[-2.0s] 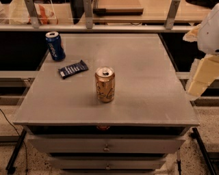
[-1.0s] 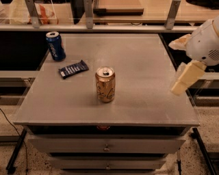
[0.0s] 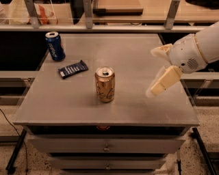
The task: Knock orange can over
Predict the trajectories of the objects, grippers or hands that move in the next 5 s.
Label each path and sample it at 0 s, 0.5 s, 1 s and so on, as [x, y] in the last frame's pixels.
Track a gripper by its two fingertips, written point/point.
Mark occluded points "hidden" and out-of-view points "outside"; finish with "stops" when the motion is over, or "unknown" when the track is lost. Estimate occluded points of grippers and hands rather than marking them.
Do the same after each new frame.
orange can: [105, 85] [105, 85] [105, 85] [105, 85] [105, 85] [105, 85] [105, 85] [105, 85] [105, 84] [106, 80] [112, 70]
robot gripper: [149, 94]/[152, 52] [139, 99]/[144, 58] [130, 100]/[135, 61] [123, 101]/[128, 62] [118, 102]/[121, 61] [113, 103]/[115, 62] [109, 104]/[110, 64] [103, 96]/[107, 70] [100, 92]/[105, 73] [101, 88]/[107, 69] [108, 79]/[114, 59]

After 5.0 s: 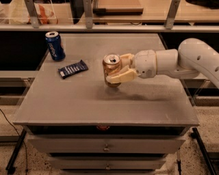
orange can: [112, 70] [117, 58] [117, 56] [116, 46] [113, 47] [112, 47] [113, 44] [111, 44] [111, 43] [113, 45] [113, 47]
robot gripper: [108, 79]/[114, 59] [112, 68]/[118, 47] [112, 67]/[118, 44] [112, 63]/[112, 33] [111, 64]/[108, 34] [110, 63]/[106, 34] [112, 58]/[106, 31] [111, 56]/[103, 33] [111, 54]/[103, 32] [112, 53]/[103, 38] [112, 53]/[103, 42]

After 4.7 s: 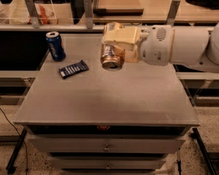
orange can: [113, 46] [113, 48] [113, 51] [110, 53] [107, 60] [103, 69] [102, 72] [102, 77] [99, 82] [97, 86] [95, 91]
robot gripper: [113, 53]/[103, 39] [112, 53]/[103, 44] [111, 54]/[102, 49] [108, 54]/[99, 52] [106, 59]/[96, 63] [106, 65]/[93, 75] [106, 66]/[93, 78] [105, 70]/[92, 83] [104, 74]/[90, 89] [102, 79]/[87, 93] [101, 83]/[85, 98]

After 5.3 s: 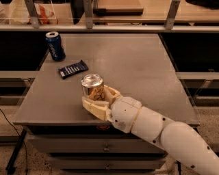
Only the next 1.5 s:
orange can: [94, 93] [92, 96] [92, 99] [92, 99]
robot gripper: [100, 86]/[84, 100] [98, 88]/[81, 104] [105, 85]/[75, 117] [114, 82]/[79, 119]

